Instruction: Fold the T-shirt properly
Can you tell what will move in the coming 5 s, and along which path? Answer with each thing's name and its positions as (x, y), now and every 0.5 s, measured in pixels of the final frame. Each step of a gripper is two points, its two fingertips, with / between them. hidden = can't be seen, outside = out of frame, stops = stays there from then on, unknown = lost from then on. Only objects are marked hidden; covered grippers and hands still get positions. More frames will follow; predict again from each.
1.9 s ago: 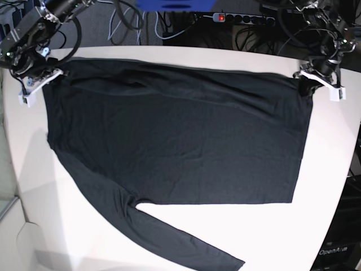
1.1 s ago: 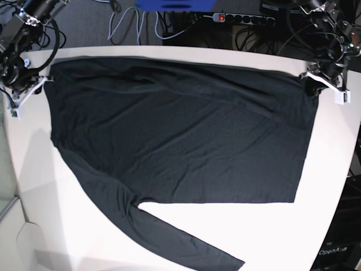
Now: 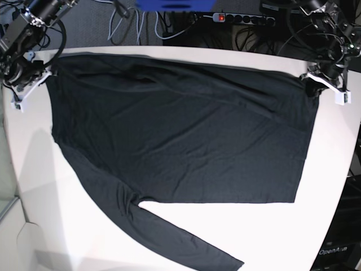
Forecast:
robot's right gripper: (47, 78)/(46, 78) (46, 75)/(40, 75) (49, 74)/(39, 73) (55, 79)/(46, 78) (52, 68)/(43, 66) (61, 65)/(52, 63) (65, 67)/(57, 64) (65, 67)/(58, 65) (63, 65)/(63, 65) (54, 69)/(54, 69) (59, 81)/(58, 81)

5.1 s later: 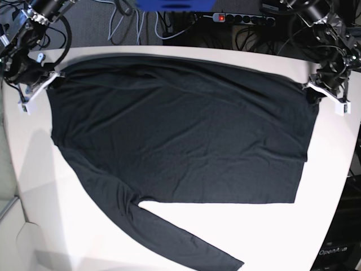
robot's left gripper: (310, 94)/(308, 94) (308, 103)/(306, 103) (311, 110)/(309, 110) (315, 117)/(313, 117) (313, 106)/(311, 107) (312, 106)/(311, 107) (312, 106)/(310, 107) (309, 108)/(307, 108) stops
robot's right gripper: (60, 83)/(59, 83) (59, 101)/(58, 101) (58, 119)/(57, 119) (53, 124)/(52, 124) (69, 98)/(68, 99) (61, 86)/(60, 87) (53, 60)/(37, 58) (59, 58)/(44, 55) (69, 67)/(53, 65) (72, 72)/(58, 69) (66, 73)/(64, 72)

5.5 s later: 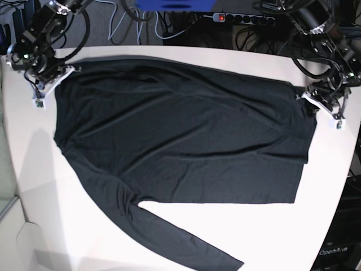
dark long-sleeve T-shirt: (175, 143) (175, 153) (175, 163) (175, 173) (174, 179) (174, 180) stops
robot's left gripper: (309, 106)/(307, 106) (311, 122)/(309, 123) (314, 132)/(312, 133) (313, 137)/(311, 138) (319, 141)/(317, 141) (317, 143)/(315, 144) (320, 153)/(319, 153) (317, 159)/(315, 159) (316, 166)/(315, 166) (318, 175)/(312, 179) (323, 173)/(310, 180)
robot's right gripper: (64, 78)/(63, 78) (54, 99)/(52, 100) (54, 121)/(52, 121) (47, 142)/(45, 142) (44, 148)/(42, 149) (42, 151)/(40, 151) (41, 152)/(39, 152) (52, 159)/(50, 159) (57, 162)/(55, 162) stops

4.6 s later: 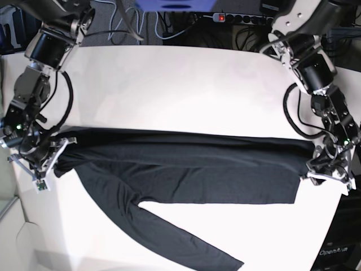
dark long-sleeve T-shirt: (175, 182) (175, 182) (175, 182) (175, 182) (176, 182) (176, 181) (174, 169) (171, 151) (168, 134) (164, 126) (160, 124)
robot's left gripper: (321, 175)/(312, 180) (323, 172)/(310, 179) (320, 164)/(308, 171) (317, 166)/(309, 170) (297, 169)/(297, 169) (297, 159)/(297, 159) (300, 147)/(300, 147) (302, 121)/(302, 121) (304, 93)/(304, 93) (314, 94)/(314, 94) (314, 103)/(313, 103)
robot's right gripper: (59, 163)/(57, 163) (61, 159)/(59, 159) (66, 150)/(50, 153) (68, 153)/(67, 153) (85, 149)/(84, 149) (87, 141)/(86, 141) (81, 127)/(81, 128) (78, 100)/(77, 101) (70, 78)/(69, 79) (52, 79)/(51, 79) (51, 80)/(50, 80)

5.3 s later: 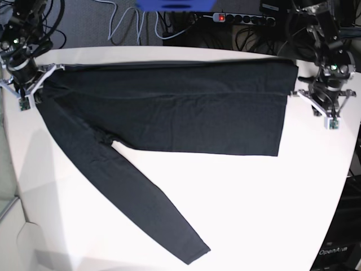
robot's left gripper: (315, 111)/(315, 111) (314, 145)/(314, 145) (317, 153)/(302, 156) (294, 148)/(277, 148) (286, 154)/(270, 154) (281, 148)/(265, 149) (273, 147)/(272, 147) (285, 147)/(285, 147) stops
robot's right gripper: (43, 98)/(42, 99) (40, 128)/(25, 131) (51, 129)/(36, 133) (56, 133)/(41, 138) (56, 132)/(41, 138) (55, 132)/(41, 138) (55, 132)/(41, 138) (62, 142)/(49, 148) (70, 142)/(54, 149) (82, 145)/(66, 151) (80, 146)/(64, 151)

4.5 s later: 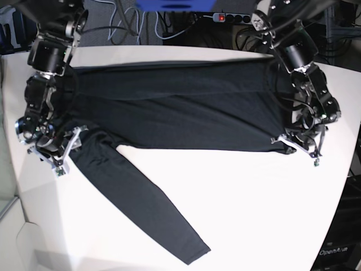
dark long-sleeve T-shirt: (161, 121) (161, 121) (161, 121) (162, 122) (163, 124) (163, 120) (161, 114) (158, 109) (156, 105) (155, 104) (154, 102)
robot's left gripper: (286, 148)/(285, 148) (288, 148)/(287, 148) (288, 148)/(287, 148) (288, 148)/(287, 148) (293, 156)/(292, 156) (296, 141)/(295, 141) (299, 134)/(298, 134) (298, 116)/(297, 116) (302, 109)/(301, 109) (300, 99)/(299, 99) (301, 94)/(300, 94)
robot's right gripper: (82, 145)/(66, 151) (80, 146)/(64, 151) (84, 144)/(68, 149) (78, 146)/(77, 147) (75, 146)/(74, 147) (71, 136)/(70, 136) (58, 132)/(57, 133) (58, 108)/(57, 108) (55, 102)/(54, 102) (56, 98)/(55, 98) (62, 84)/(61, 84)

